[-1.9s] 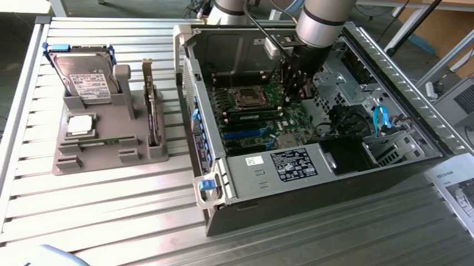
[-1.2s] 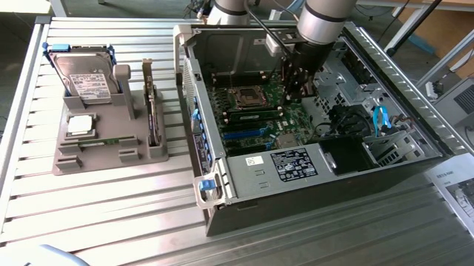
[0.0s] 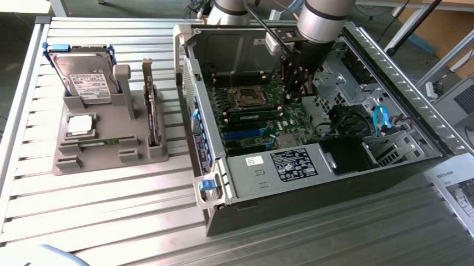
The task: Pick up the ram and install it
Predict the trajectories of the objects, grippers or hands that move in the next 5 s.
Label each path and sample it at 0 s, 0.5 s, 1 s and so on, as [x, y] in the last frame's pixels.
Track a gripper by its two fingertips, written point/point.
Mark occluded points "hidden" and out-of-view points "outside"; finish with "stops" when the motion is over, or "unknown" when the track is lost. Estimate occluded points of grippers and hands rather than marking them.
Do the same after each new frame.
gripper: [286, 102]/[286, 102] [281, 102]/[281, 103] [275, 103]/[275, 103] [269, 104]/[269, 104] [263, 104]/[263, 104] [257, 105]/[257, 105] [253, 105]/[253, 105] [252, 105]/[252, 105] [249, 106]/[249, 106] stops

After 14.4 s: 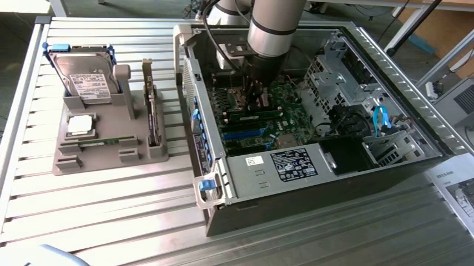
gripper: [249, 113]/[249, 113] [249, 113]/[249, 113] [249, 112]/[249, 113] [250, 111]/[250, 111] [251, 109]/[251, 109] [251, 109]/[251, 109] [249, 109]/[249, 109] [245, 109]/[245, 109] [241, 110]/[241, 110] [237, 110]/[237, 110] [236, 110]/[236, 110]

